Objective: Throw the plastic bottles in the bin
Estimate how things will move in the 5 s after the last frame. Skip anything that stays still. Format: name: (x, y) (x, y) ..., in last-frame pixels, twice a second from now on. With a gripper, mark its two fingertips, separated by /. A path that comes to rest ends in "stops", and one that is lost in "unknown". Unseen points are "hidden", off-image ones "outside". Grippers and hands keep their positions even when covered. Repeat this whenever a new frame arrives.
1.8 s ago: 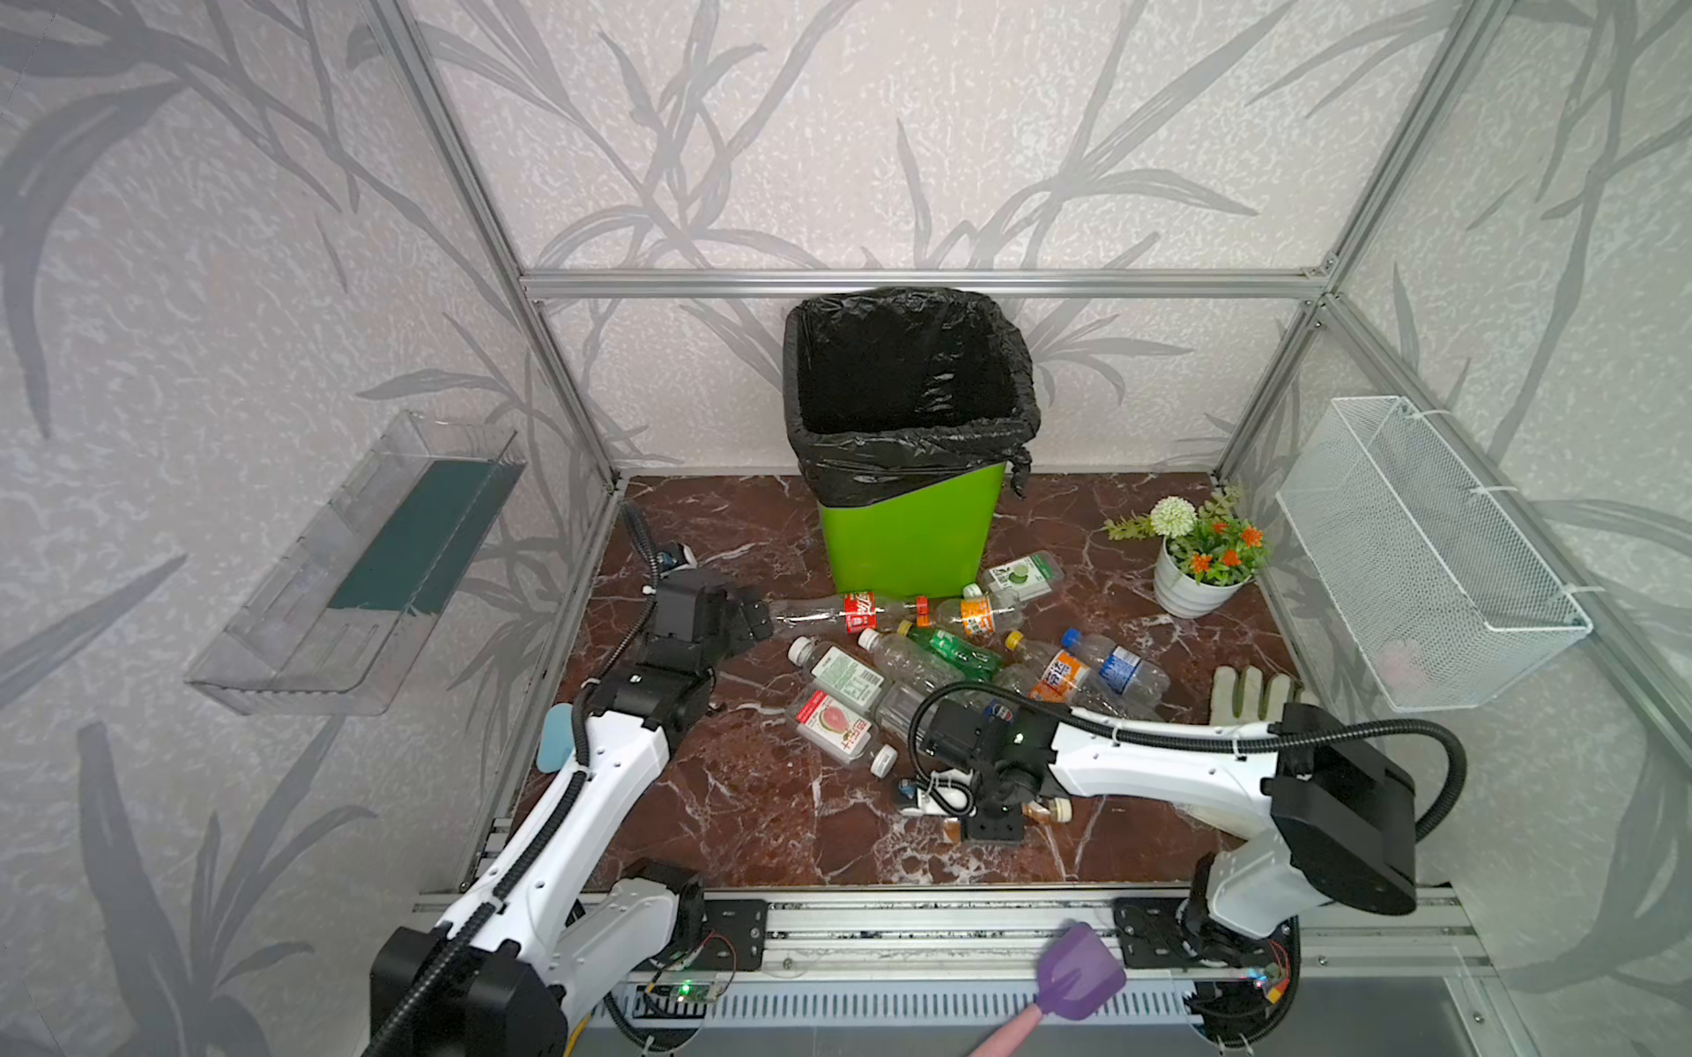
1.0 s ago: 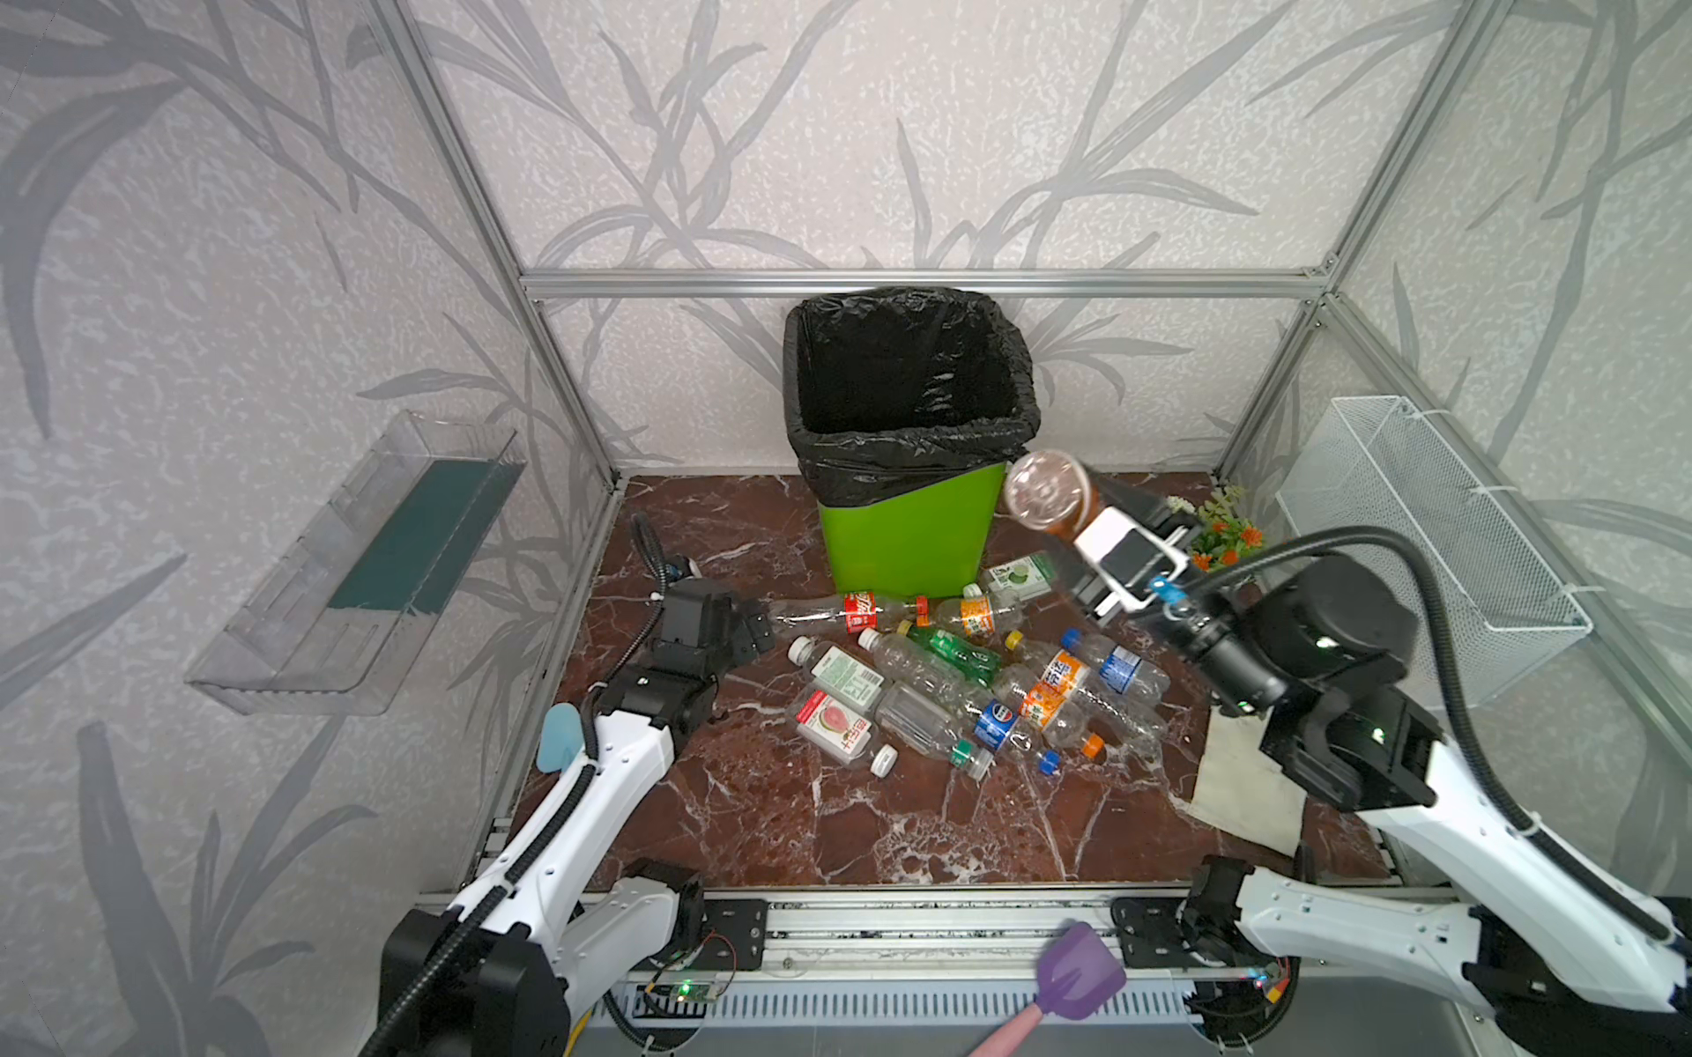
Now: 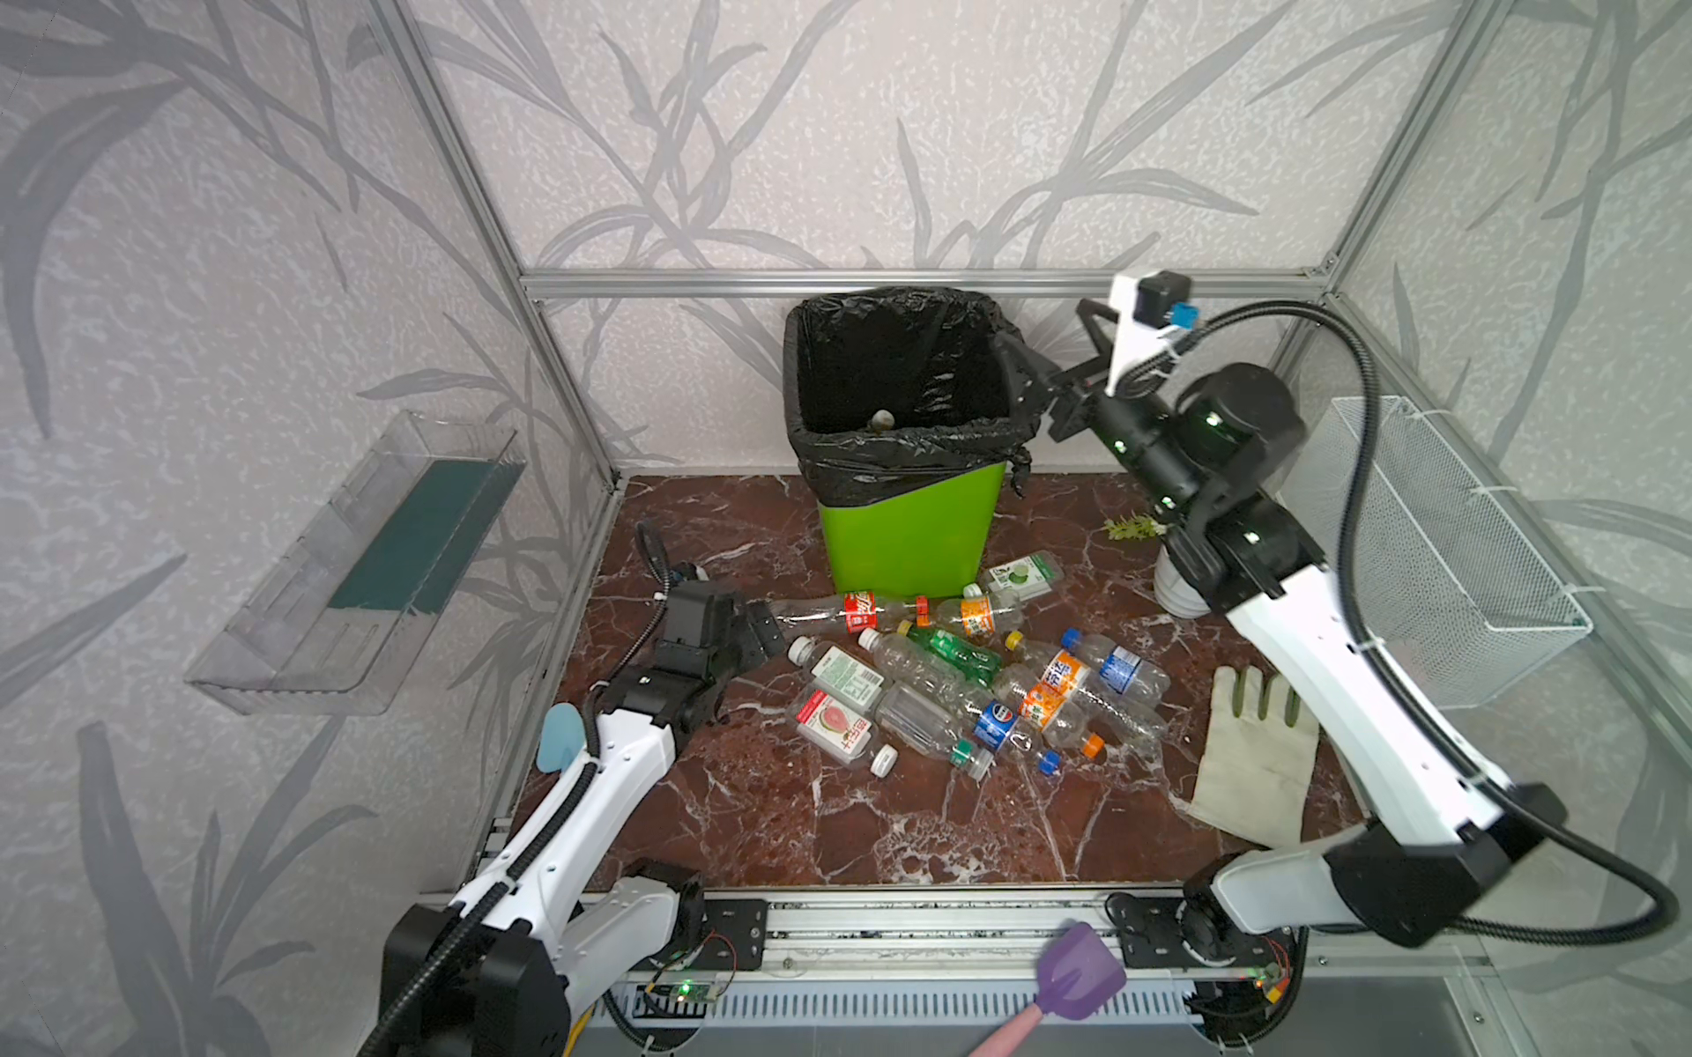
square bottle with red label and white cap: (838, 729) (838, 729) (825, 739) (812, 749) (798, 758) (793, 756) (698, 515) (878, 344) hidden hidden hidden
robot's left gripper: (711, 648)/(772, 619) (765, 696)/(827, 668) (796, 730)/(850, 702) (802, 743)/(850, 716) (766, 753)/(811, 726) (765, 744)/(801, 723) (667, 504)/(710, 479) (832, 314)/(902, 296) (711, 305)/(805, 295) (704, 521)/(779, 508) (684, 598)/(751, 571)
robot's right gripper: (1001, 336)/(1079, 306) (1087, 514)/(1163, 506) (1132, 592)/(1207, 600) (1140, 600)/(1215, 611) (1142, 600)/(1216, 614) (1143, 600)/(1216, 616) (1174, 594)/(1250, 616) (1145, 582)/(1215, 595) (1142, 596)/(1211, 611) (1098, 627)/(1159, 633) (952, 687)/(1001, 651)

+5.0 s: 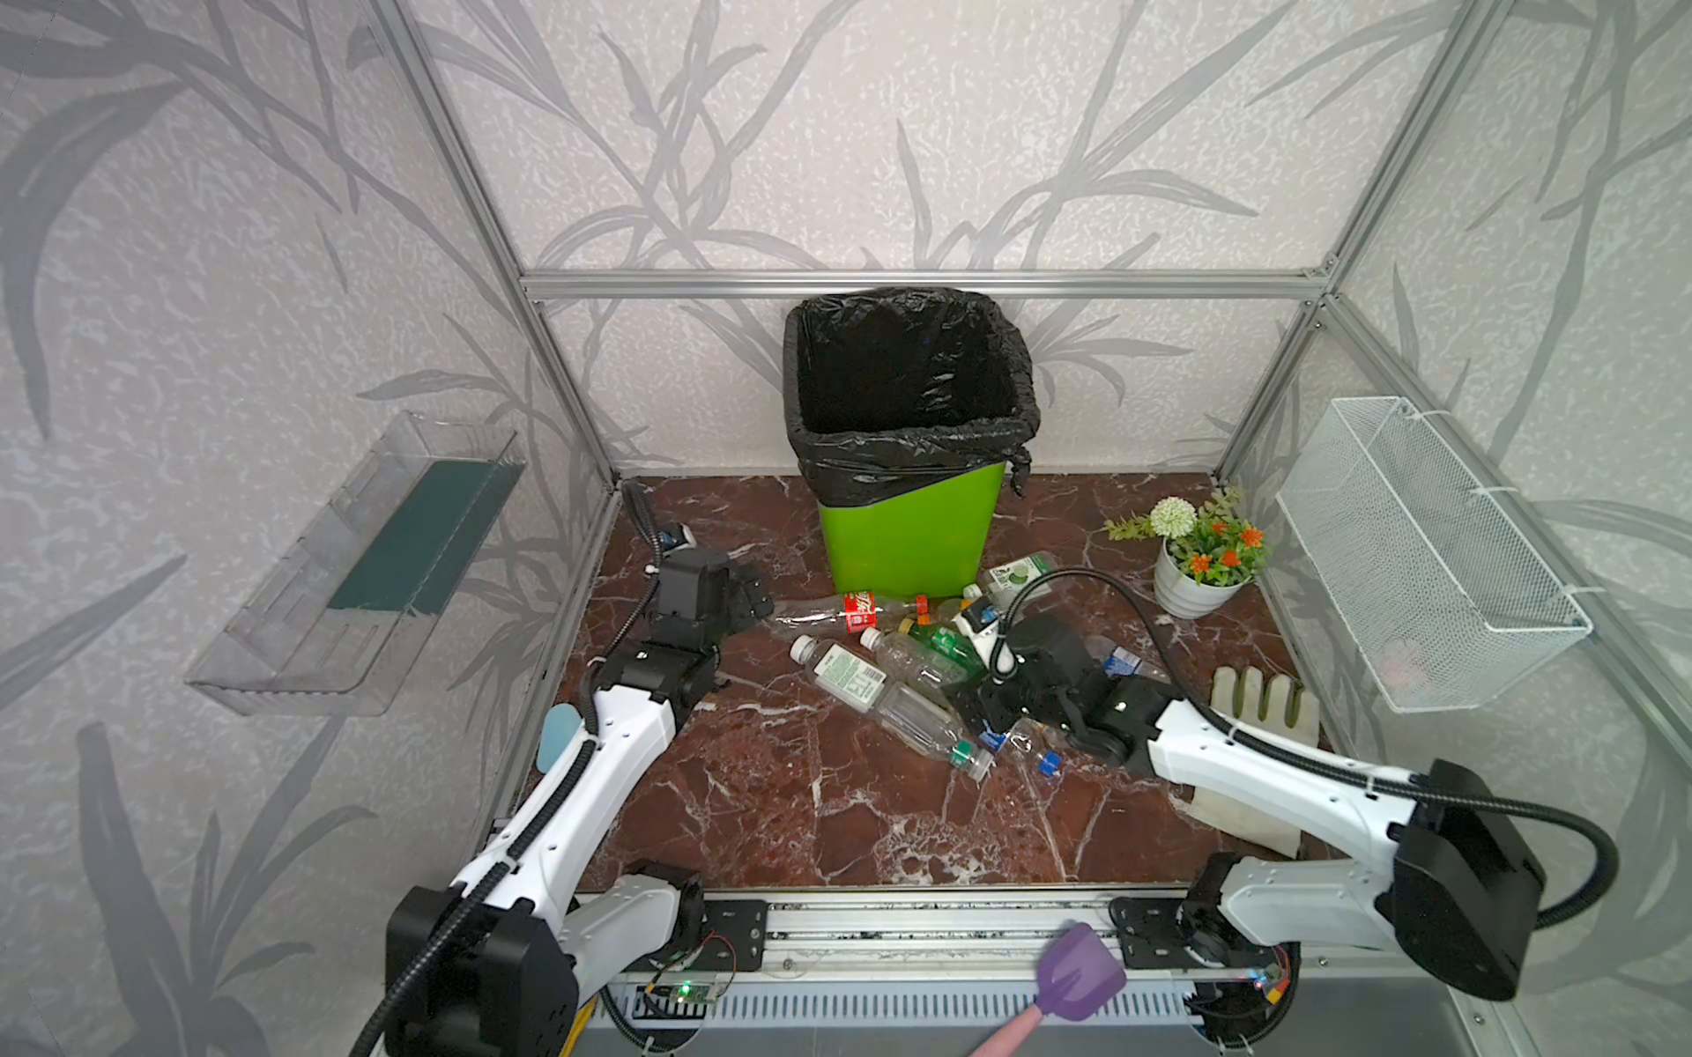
clear bottle with teal neck label: (928, 727) (928, 727) (928, 731) (926, 746) (996, 597) (1077, 423) (1137, 296) hidden hidden hidden hidden
robot's left gripper: (684, 601)/(751, 574) (680, 637)/(744, 606) (679, 645)/(742, 613) (673, 649)/(737, 617) (668, 650)/(731, 616) (673, 652)/(735, 619) (694, 651)/(752, 618) (694, 648)/(752, 615) (731, 656)/(788, 625) (797, 678)/(850, 646) (803, 688)/(853, 659)
robot's right gripper: (943, 691)/(991, 653) (897, 730)/(932, 683) (891, 752)/(920, 706) (889, 768)/(913, 724) (890, 751)/(908, 717) (988, 506)/(1036, 466) (984, 252)/(1041, 225) (964, 302)/(1044, 269) (1030, 538)/(1103, 513) (1095, 623)/(1171, 620) (1112, 627)/(1188, 631)

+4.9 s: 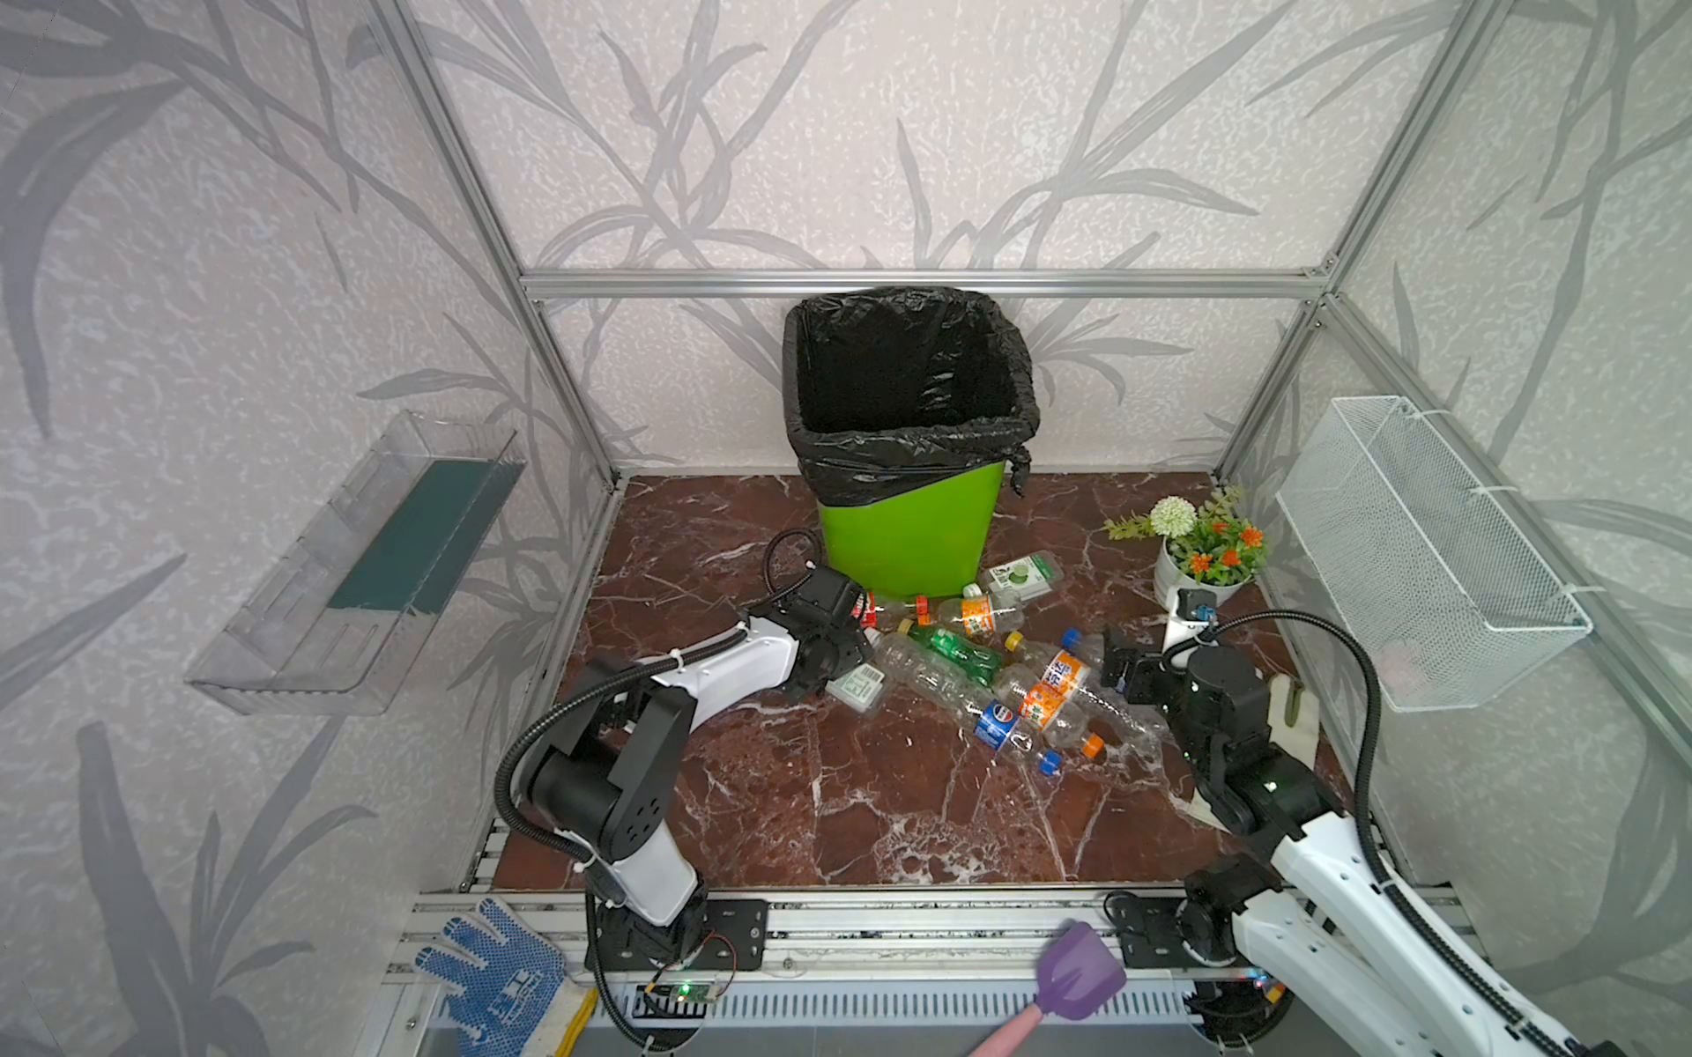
square bottle with pale green label: (846, 679) (820, 698) (734, 602) (658, 499) hidden hidden hidden hidden hidden hidden hidden
robot's left gripper: (806, 681)/(858, 651) (793, 702)/(834, 682) (763, 686)/(802, 668) (582, 404)/(635, 374) (844, 301)/(918, 294) (734, 326)/(826, 324) (720, 535)/(794, 526) (685, 607)/(751, 579) stops
robot's right gripper: (1109, 626)/(1184, 630) (1113, 628)/(1187, 634) (1110, 630)/(1183, 637) (1148, 612)/(1223, 629) (1120, 605)/(1189, 614) (1123, 621)/(1193, 636) (1081, 639)/(1142, 640) (981, 675)/(1030, 643) (968, 730)/(1007, 692) (964, 753)/(996, 717) (968, 758)/(991, 730)

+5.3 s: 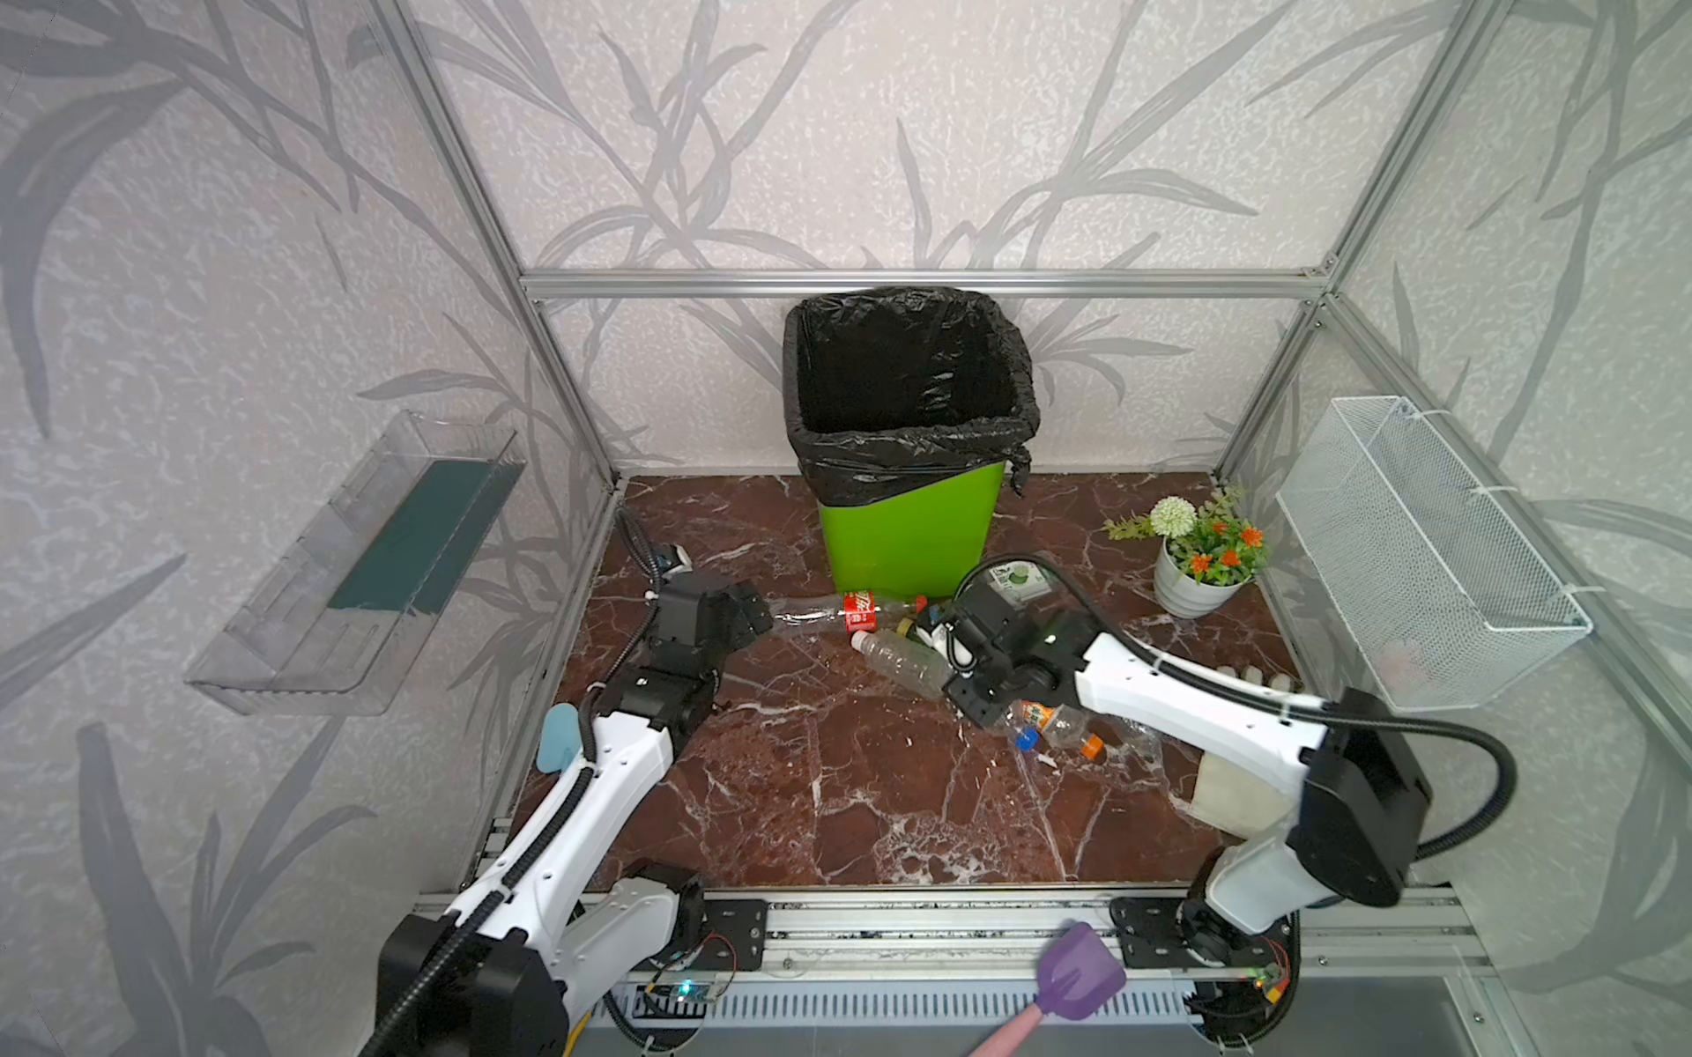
blue-label Pepsi bottle: (981, 692) (1166, 468) (967, 407) (856, 412) (838, 418) stops
red-label cola bottle: (843, 613) (843, 613) (843, 613) (843, 613) (843, 613) (843, 613) (845, 615) (843, 623) (820, 646) (807, 655) (804, 657)
robot's left gripper: (683, 619)/(748, 588) (686, 628)/(750, 597) (697, 634)/(758, 603) (698, 632)/(762, 607) (771, 600)/(827, 628) (810, 592)/(849, 634) (810, 601)/(844, 644) (810, 612)/(832, 642) (785, 646)/(806, 669) (764, 638)/(807, 673) (797, 626)/(834, 656)
robot's right gripper: (955, 701)/(979, 674) (1120, 452)/(1172, 426) (925, 283)/(996, 254) (996, 370)/(1079, 341) (1063, 532)/(1131, 524) (1072, 596)/(1135, 596) (1074, 601)/(1136, 603) (1081, 603)/(1143, 608) (1080, 611)/(1139, 617) (1079, 610)/(1137, 617) (1092, 611)/(1151, 621)

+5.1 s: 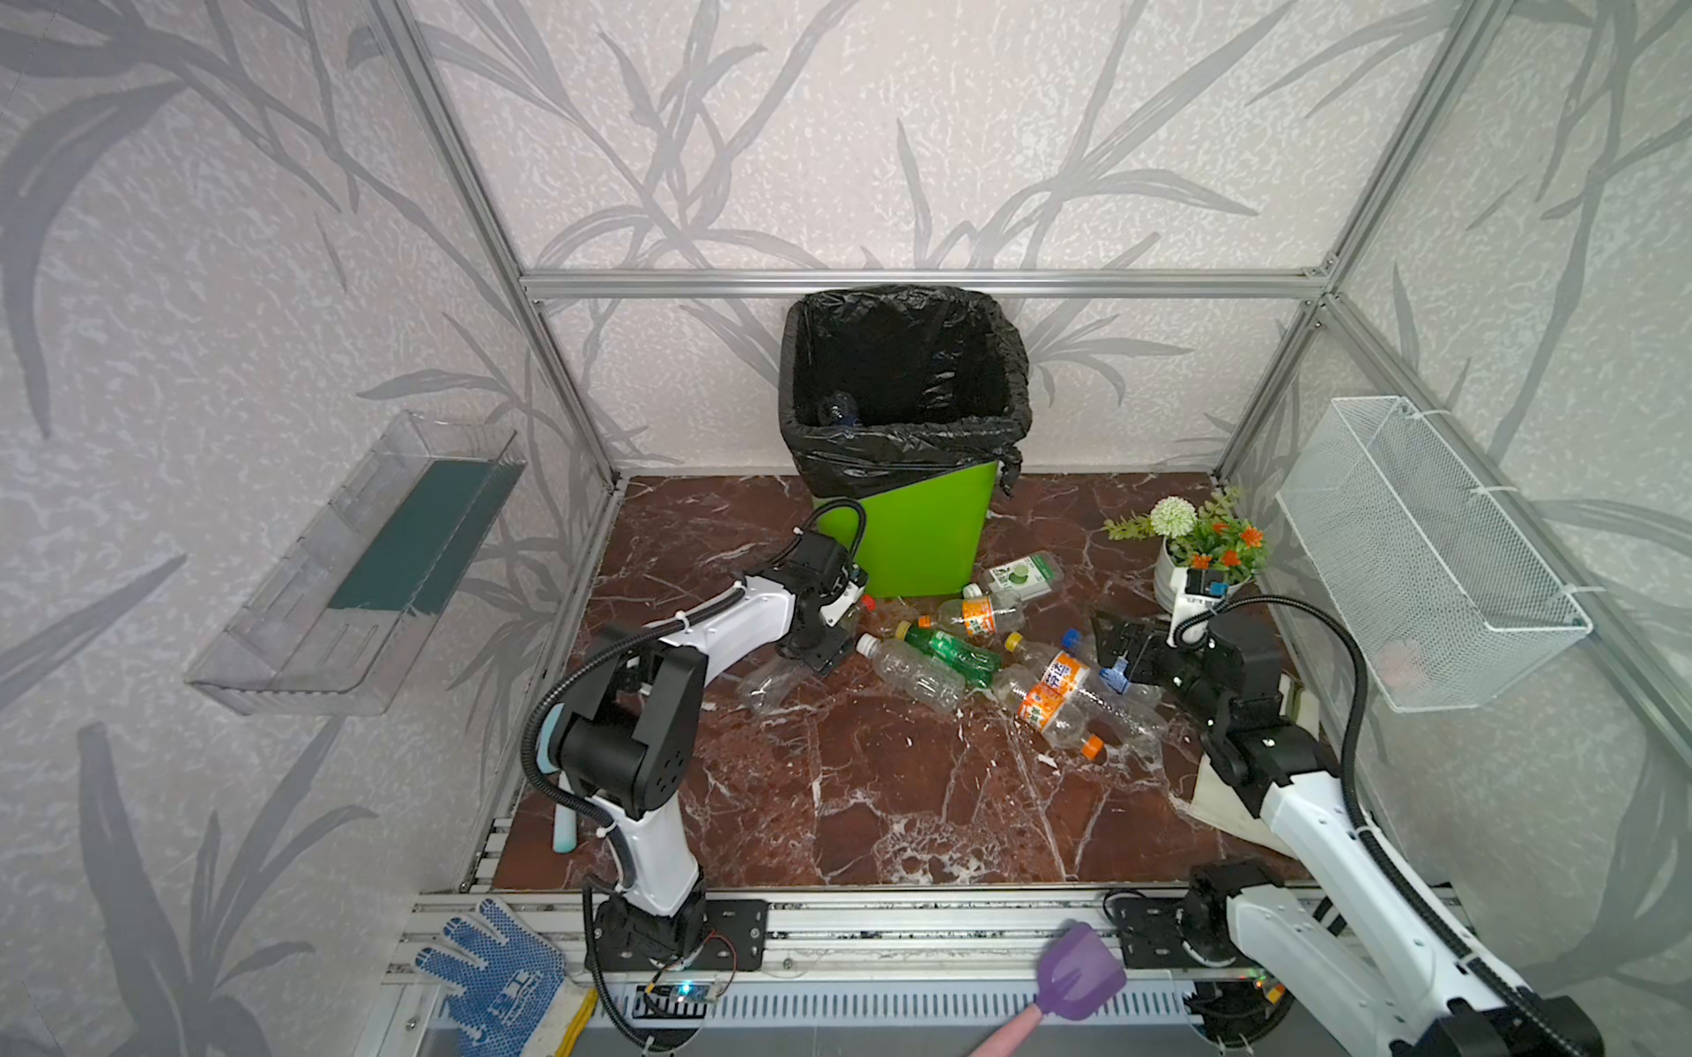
red-label cola bottle: (804, 658) (801, 663) (759, 558) (729, 370) (880, 343) (879, 377) (859, 386) stops
robot's left gripper: (799, 631)/(833, 660) (798, 643)/(823, 662) (765, 600)/(798, 612) (655, 391)/(703, 395) (834, 269)/(909, 271) (766, 291)/(858, 302) (749, 485)/(826, 486) (707, 599)/(778, 585) (705, 610)/(774, 593) stops
robot's right gripper: (1094, 614)/(1153, 624) (1097, 618)/(1155, 630) (1099, 617)/(1157, 630) (1110, 608)/(1169, 621) (1101, 619)/(1160, 627) (1100, 631)/(1160, 641) (1072, 648)/(1130, 644) (1078, 645)/(1140, 632) (1098, 661)/(1145, 642) (1098, 675)/(1143, 655) (1096, 673)/(1131, 658)

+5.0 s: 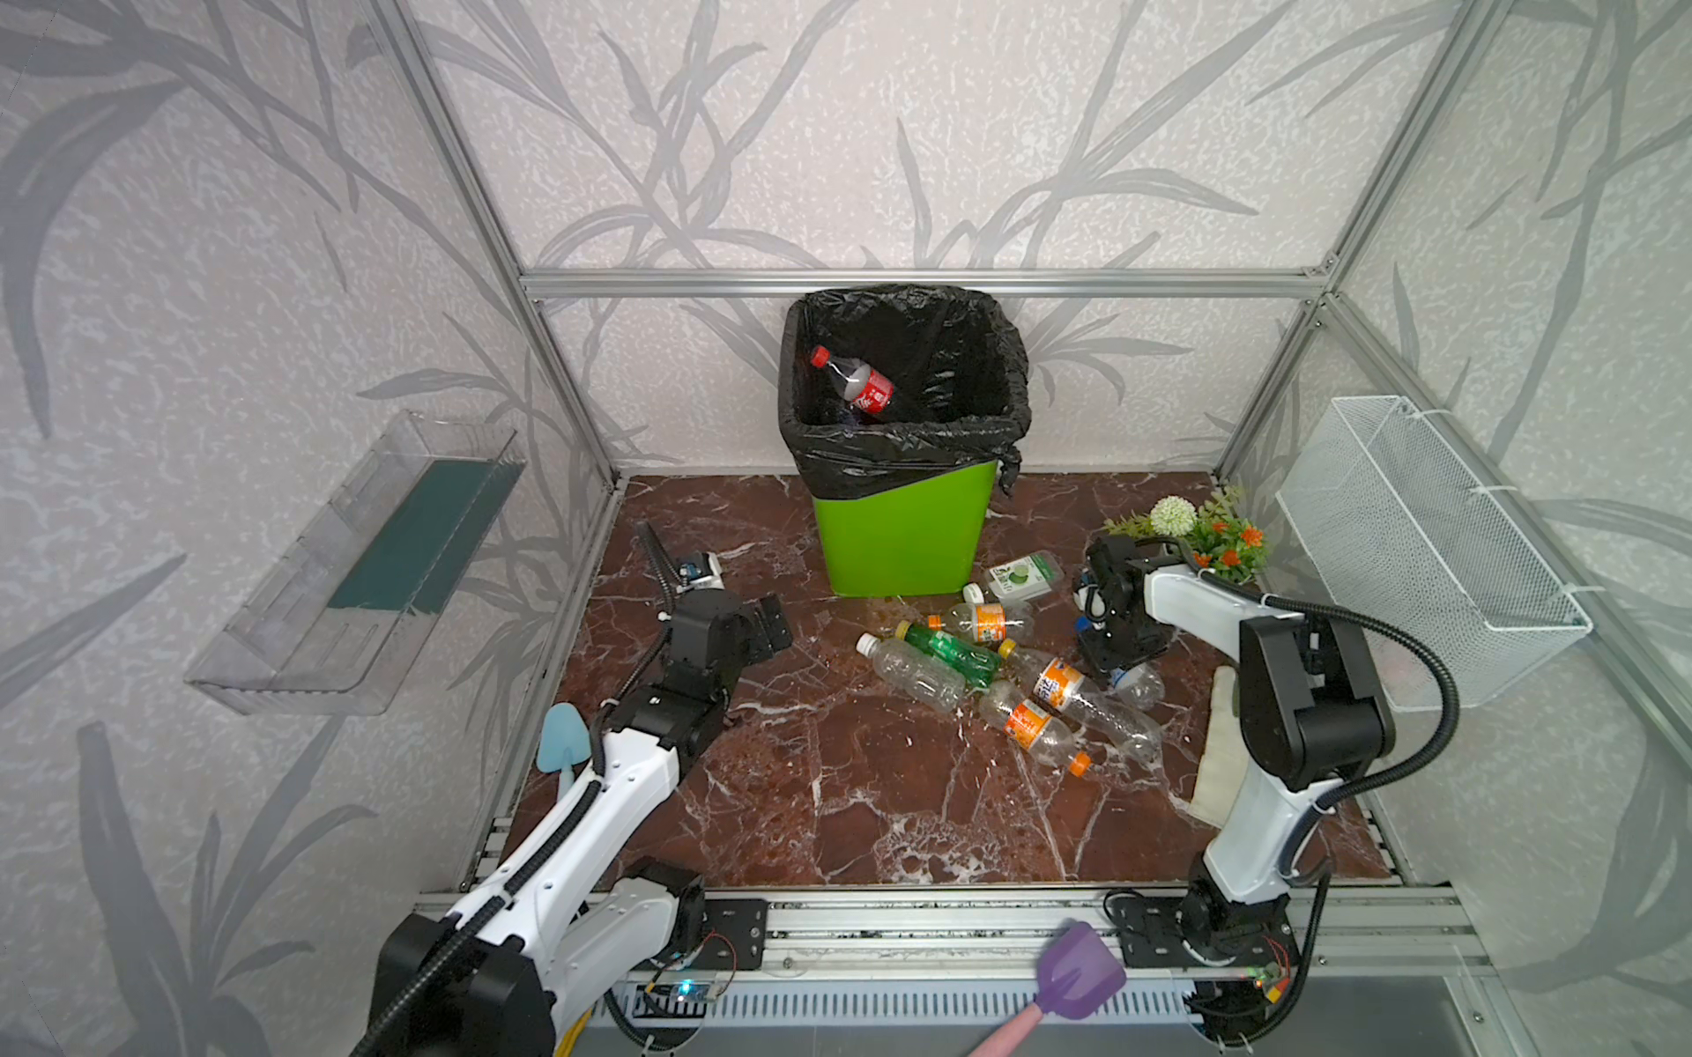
water bottle with blue cap: (1121, 663) (1180, 558) (1291, 433) (928, 369) hidden hidden hidden hidden hidden hidden hidden
robot's left gripper: (708, 619)/(774, 599) (711, 635)/(775, 612) (706, 664)/(766, 635) (726, 672)/(784, 644) (730, 669)/(787, 641) (735, 681)/(788, 649) stops
robot's right gripper: (1095, 674)/(1132, 659) (1106, 621)/(1138, 613) (1245, 421)/(1293, 424) (923, 292)/(983, 286) (1020, 336)/(1094, 329) (1024, 579)/(1086, 555) (1033, 578)/(1094, 587) (1005, 563)/(1054, 593) (998, 546)/(1047, 574) (1001, 558)/(1045, 576) (1012, 556)/(1047, 570)

